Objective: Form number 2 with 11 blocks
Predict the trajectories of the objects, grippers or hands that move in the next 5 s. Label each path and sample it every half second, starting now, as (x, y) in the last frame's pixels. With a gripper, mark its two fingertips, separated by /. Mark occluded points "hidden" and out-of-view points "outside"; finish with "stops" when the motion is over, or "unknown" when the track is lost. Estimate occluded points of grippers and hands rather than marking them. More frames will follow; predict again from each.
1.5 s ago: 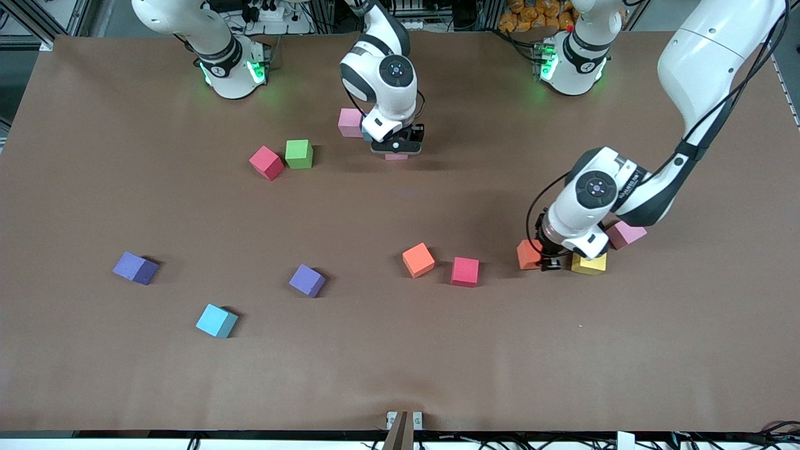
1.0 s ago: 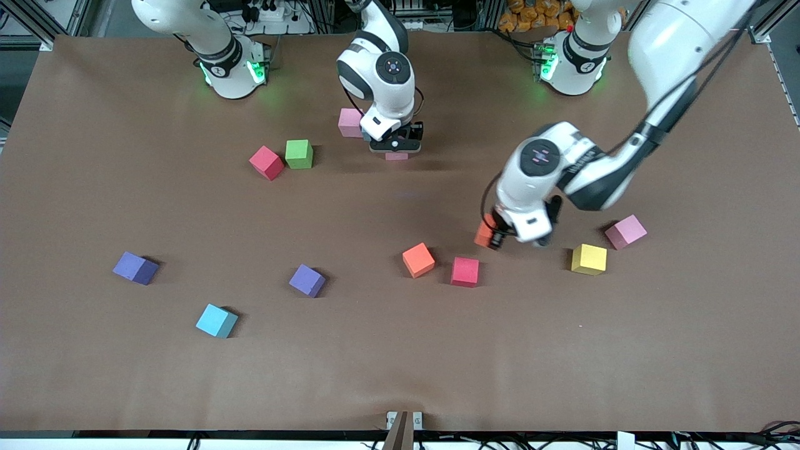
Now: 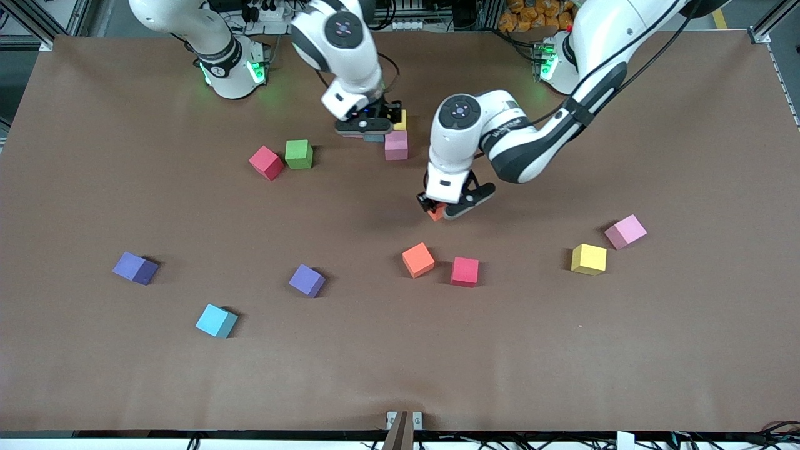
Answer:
orange block: (439, 207) (428, 196) (417, 184) (406, 177) (396, 174) (396, 170) (395, 168) stops
robot's left gripper: (432, 210)/(449, 200) (412, 190)/(431, 186) (405, 183)/(424, 181) (386, 174)/(405, 173) (386, 176)/(404, 176) (387, 172)/(405, 173) (386, 170)/(404, 172) (385, 169)/(403, 170) (385, 168)/(403, 169) (382, 165)/(410, 167) (380, 165)/(410, 167)
robot's right gripper: (362, 127)/(389, 127) (291, 160)/(320, 164) (208, 226)/(237, 239) (176, 266)/(201, 282) (181, 293)/(207, 308) (177, 313)/(202, 327) (180, 323)/(205, 336) (190, 323)/(214, 335) (196, 321)/(220, 333) (197, 319)/(221, 330) (202, 317)/(226, 327)

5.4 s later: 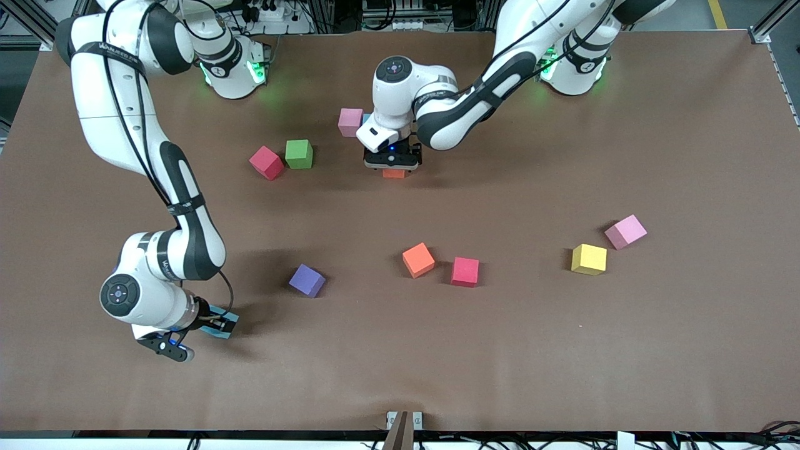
light blue block: (218, 321) (218, 322) (217, 313) (218, 299) (255, 255) (291, 220) (315, 197) (337, 174) (356, 162) (363, 159) (365, 160)
robot's left gripper: (376, 167)/(408, 169) (388, 190)/(421, 183) (427, 231)/(456, 211) (451, 255)/(468, 226) (473, 276)/(480, 243) (478, 277)/(482, 242) (505, 281)/(508, 245) (506, 281)/(512, 245) (504, 282)/(509, 246) (512, 287)/(517, 251) (530, 295)/(537, 259)
robot's right gripper: (207, 316)/(229, 326) (209, 318)/(226, 326) (204, 320)/(222, 328) (209, 295)/(230, 298) (238, 252)/(260, 245) (282, 224)/(298, 208) (301, 203)/(310, 184) (338, 177)/(341, 158) (358, 168)/(359, 150) (364, 167)/(364, 150) (366, 168)/(366, 151)

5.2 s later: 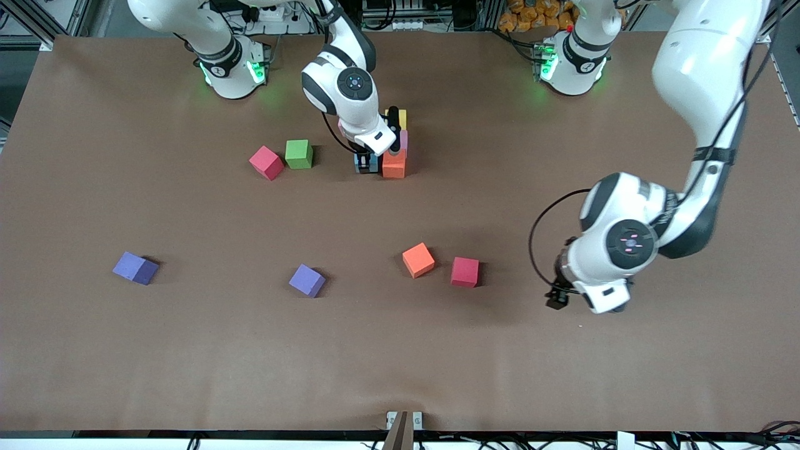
robot's left gripper: (549, 296)/(559, 261) (576, 286)/(591, 251) (553, 287)/(560, 250) (511, 286)/(510, 249) (491, 281)/(487, 246) (504, 290)/(499, 255) (507, 293)/(503, 257) stops

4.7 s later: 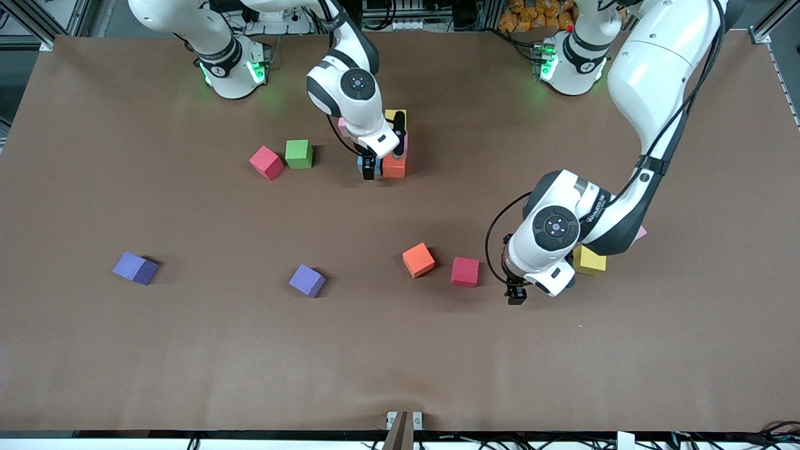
robot's left gripper: (509, 294)/(505, 258) (509, 294)/(505, 258) (509, 294)/(505, 258) (513, 296)/(512, 260) (519, 292)/(527, 257) (542, 297)/(559, 265) (551, 297)/(571, 266) stops
robot's right gripper: (371, 176)/(372, 148) (371, 174)/(372, 146) (364, 175)/(366, 146) (329, 199)/(342, 168) (286, 249)/(309, 220) (280, 292)/(305, 264) (283, 291)/(307, 264) (286, 290)/(308, 262) stops

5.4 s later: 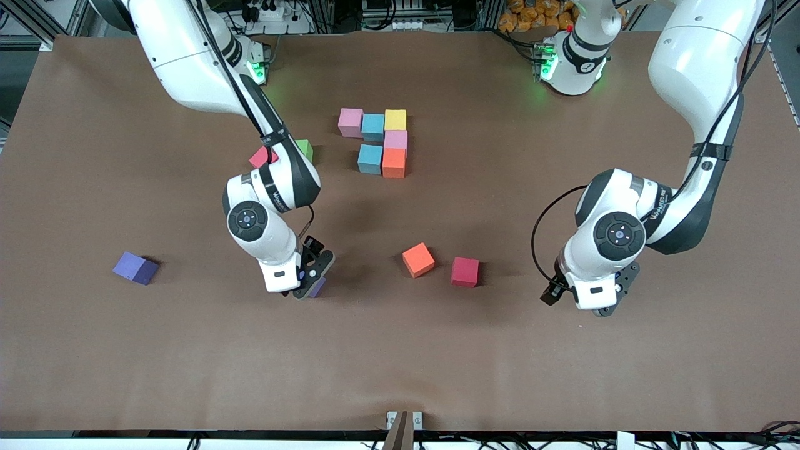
purple block: (308, 281) (308, 281) (308, 281) (306, 275) (302, 266) (299, 245) (315, 204) (332, 178) (335, 171) (339, 164) (342, 160)
robot's right gripper: (295, 288)/(317, 260) (296, 288)/(317, 261) (297, 287)/(318, 260) (302, 287)/(318, 266) (302, 287)/(315, 271) (289, 252)/(297, 233) (314, 208)/(316, 189) (327, 185)/(327, 167) (339, 171)/(340, 154) stops

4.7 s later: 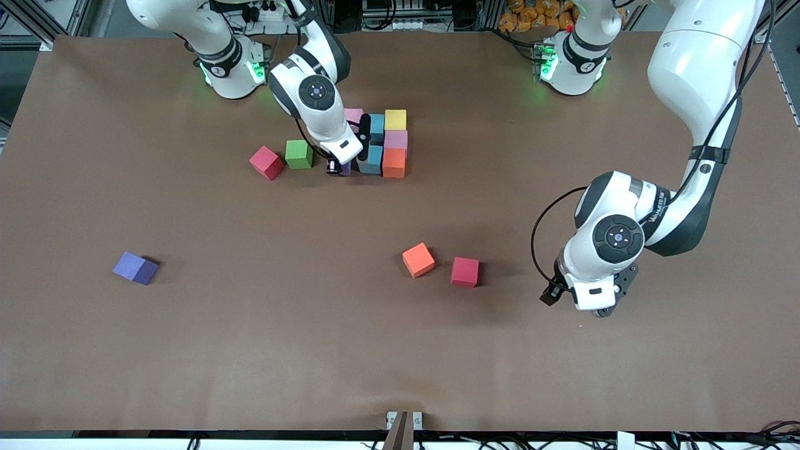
robot's right gripper: (338, 171)/(339, 153) (343, 167)/(343, 150) (343, 168)/(345, 151) (345, 168)/(347, 152) (347, 168)/(348, 151) (347, 168)/(349, 151) (347, 171)/(349, 148) (347, 174)/(350, 146) (346, 172)/(349, 144) (337, 168)/(341, 138) (307, 188)/(317, 157)

